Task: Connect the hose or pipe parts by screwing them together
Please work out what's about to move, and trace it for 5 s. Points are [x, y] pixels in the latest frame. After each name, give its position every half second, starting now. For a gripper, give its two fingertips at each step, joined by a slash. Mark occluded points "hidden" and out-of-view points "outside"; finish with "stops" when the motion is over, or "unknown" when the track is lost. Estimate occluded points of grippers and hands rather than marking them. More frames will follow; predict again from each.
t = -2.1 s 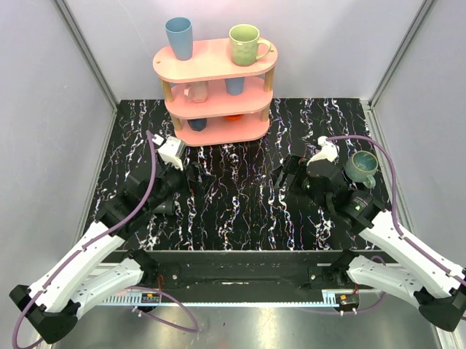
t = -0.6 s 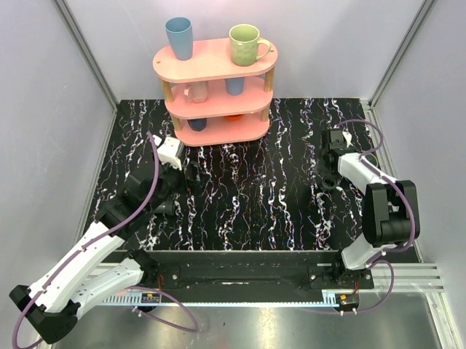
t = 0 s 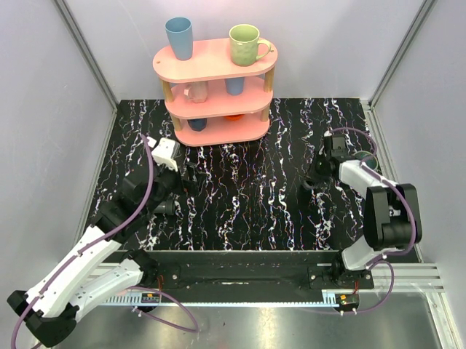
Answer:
small grey threaded pipe adapter: [309, 185] [255, 189] [248, 195] [248, 196] [249, 195] [244, 194] [217, 190] [196, 186] [193, 187] [189, 189] [189, 189]
left gripper: [206, 177]/[198, 195] [213, 180]/[204, 195] [232, 193]/[228, 200] [243, 193]/[242, 199] [248, 193]/[247, 199] [246, 192]/[244, 199] [221, 189]/[214, 194] [203, 187]/[191, 189] [185, 178]/[172, 178] [156, 165]/[142, 166] [159, 181]/[144, 184]
right gripper: [307, 179]/[316, 184] [257, 183]/[258, 190] [251, 189]/[252, 195] [251, 189]/[252, 195] [251, 188]/[253, 194] [252, 187]/[253, 198] [254, 182]/[257, 191] [265, 183]/[270, 190] [273, 187]/[278, 195] stops

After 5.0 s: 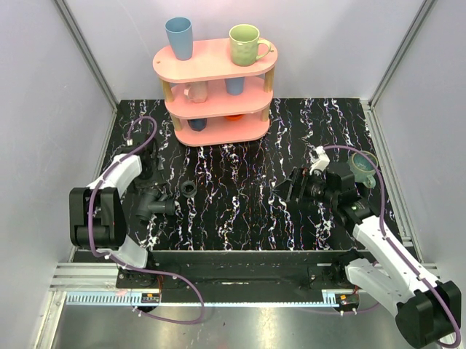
grey T-shaped pipe fitting: [155, 205] [157, 210] [186, 205] [217, 200] [236, 199] [246, 204] [246, 204] [247, 205] [264, 202] [278, 200] [278, 200]
left gripper: [159, 182]/[144, 185] [158, 188]/[143, 191] [178, 187]/[167, 192] [200, 182]/[193, 190] [211, 175]/[206, 187] [195, 179]/[191, 193] stops
right gripper: [273, 189]/[278, 197] [275, 191]/[280, 199] [275, 190]/[280, 199] [274, 188]/[279, 197] [268, 186]/[273, 195] [250, 186]/[253, 199] [244, 178]/[254, 186] [243, 185]/[255, 188] [266, 182]/[278, 194] [286, 180]/[298, 197] [281, 187]/[294, 194]

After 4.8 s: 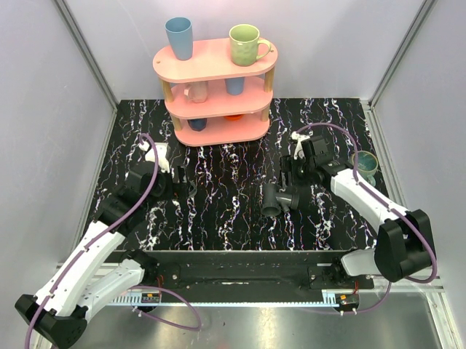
grey T-shaped pipe fitting: [278, 200] [278, 200] [276, 199] [263, 196] [253, 202] [250, 204] [250, 204] [249, 205] [249, 207] stops
left gripper: [193, 182]/[190, 196] [194, 182]/[191, 196] [195, 182]/[192, 195] [204, 182]/[200, 195] [225, 184]/[224, 194] [240, 189]/[238, 195] [242, 189]/[239, 196] [243, 189]/[239, 196] [243, 192]/[238, 198] [241, 194]/[237, 201] [242, 197]/[237, 203]
right gripper: [282, 186]/[295, 189] [278, 188]/[293, 202] [273, 189]/[287, 205] [263, 189]/[269, 203] [258, 186]/[263, 203] [258, 191]/[268, 206] [260, 191]/[269, 208] [254, 193]/[264, 210] [249, 198]/[260, 215] [245, 200]/[258, 214] [241, 201]/[257, 212]

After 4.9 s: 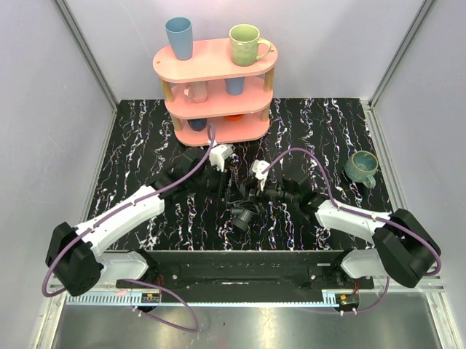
small grey threaded pipe adapter: hidden [189, 189] hidden hidden hidden [189, 189] [189, 189] [189, 189] [189, 189] [195, 185] [213, 190]
grey T-shaped pipe fitting: [246, 208] [247, 202] [247, 190] [248, 189] [253, 199] [256, 210] [257, 212] [257, 212] [258, 211] [258, 210] [253, 203]
left gripper: [242, 198]/[237, 204] [239, 194]/[235, 201] [232, 194]/[230, 201] [232, 198]/[229, 206] [221, 191]/[215, 196] [195, 181]/[182, 182] [192, 181]/[179, 182] [194, 184]/[181, 185] [196, 187]/[183, 187] [200, 182]/[189, 186] [214, 185]/[210, 192]
right gripper: [241, 201]/[257, 212] [244, 193]/[253, 205] [250, 173]/[240, 191] [252, 170]/[242, 189] [256, 180]/[244, 201] [257, 190]/[246, 211] [258, 192]/[247, 213] [258, 191]/[247, 213] [258, 191]/[247, 213] [258, 191]/[247, 212] [253, 185]/[242, 206]

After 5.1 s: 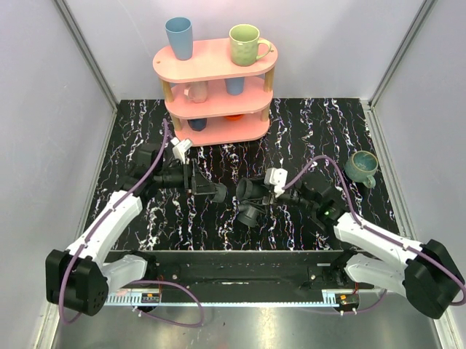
small grey threaded pipe adapter: [218, 193] [226, 193] [234, 196] [239, 197] [243, 199] [244, 201] [246, 203] [246, 206] [247, 211] [247, 215] [247, 217]
grey T-shaped pipe fitting: [251, 201] [248, 199] [250, 202] [252, 207] [253, 209] [253, 211] [253, 213] [253, 216] [254, 220] [256, 223] [256, 225]
left gripper: [218, 187]/[217, 194] [225, 189]/[224, 195] [233, 190]/[231, 196] [236, 191]/[235, 197] [239, 193]/[238, 199] [240, 195]/[239, 201] [241, 199]/[238, 206] [243, 200]/[238, 211] [244, 204]/[238, 215] [245, 208]/[240, 221] [245, 209]/[240, 224]
right gripper: [251, 183]/[240, 204] [249, 182]/[238, 202] [250, 184]/[240, 205] [252, 189]/[242, 210] [253, 190]/[242, 212] [253, 192]/[243, 214] [253, 195]/[244, 216] [253, 198]/[244, 220] [254, 202]/[246, 224] [256, 206]/[247, 228] [255, 207]/[247, 230]

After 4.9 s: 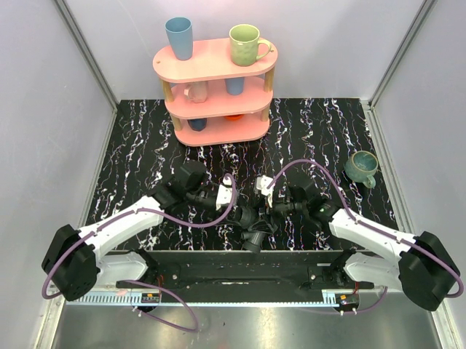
small grey threaded pipe adapter: [247, 217] [245, 216] [243, 213] [238, 206] [232, 200] [230, 196] [233, 192] [236, 190] [237, 192] [236, 199] [234, 204]
grey T-shaped pipe fitting: [256, 225] [256, 224] [252, 222] [246, 217] [243, 212] [241, 209] [243, 204] [245, 202] [245, 203] [243, 211] [242, 216]
left gripper: [245, 209]/[240, 224] [245, 209]/[240, 224] [243, 206]/[238, 222] [239, 198]/[232, 221] [231, 191]/[224, 220] [223, 192]/[221, 218] [213, 168]/[225, 198] [212, 157]/[235, 189] [230, 181]/[237, 193] [236, 195]/[237, 208] [231, 199]/[232, 214]
right gripper: [256, 207]/[248, 230] [255, 207]/[247, 229] [251, 204]/[242, 226] [246, 199]/[236, 220] [243, 193]/[232, 214] [242, 190]/[232, 211] [245, 185]/[234, 206] [247, 182]/[236, 204] [247, 184]/[237, 206] [245, 192]/[234, 215] [245, 197]/[234, 219]

